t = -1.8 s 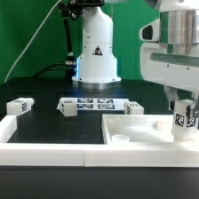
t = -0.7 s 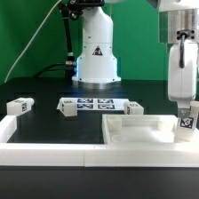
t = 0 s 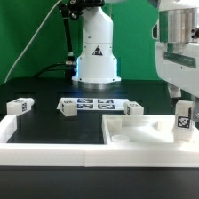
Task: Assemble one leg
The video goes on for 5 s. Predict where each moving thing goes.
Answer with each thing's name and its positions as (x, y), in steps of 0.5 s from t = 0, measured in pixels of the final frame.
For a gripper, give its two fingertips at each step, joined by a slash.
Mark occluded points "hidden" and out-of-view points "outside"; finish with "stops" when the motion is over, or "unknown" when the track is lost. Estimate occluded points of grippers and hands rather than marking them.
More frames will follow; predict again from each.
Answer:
gripper: (177, 108)/(197, 118) (169, 109)/outside (165, 110)/outside (175, 112)/(192, 114) (176, 111)/(189, 115) (178, 111)/(183, 116) (183, 111)/(181, 115) (183, 110)/(181, 116) (177, 108)/(187, 119) (170, 109)/(197, 118) (164, 111)/outside

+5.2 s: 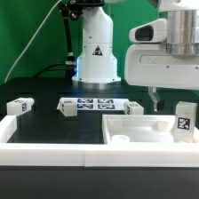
white table leg with tags: (185, 123) (185, 123) (180, 122) (182, 122) (184, 123) (185, 123) stops
gripper: (164, 112)/outside (166, 112)/(197, 115) (172, 113)/(190, 115) (176, 112)/(189, 116) (178, 112)/(184, 117) (184, 112)/(183, 117) (182, 110)/(183, 119) (172, 108)/(191, 119) (170, 109)/outside (170, 110)/outside (161, 113)/outside

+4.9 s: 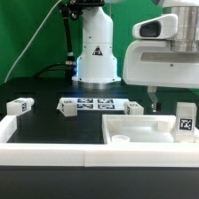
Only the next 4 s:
white table leg with tags: (186, 123) (185, 123) (180, 123) (181, 123) (183, 124) stops
gripper: (162, 112)/outside (162, 113)/outside (171, 113)/(189, 115) (174, 111)/(188, 115) (178, 111)/(184, 116) (181, 110)/(181, 115) (182, 109)/(182, 118) (180, 108)/(185, 119) (180, 108)/(185, 119)

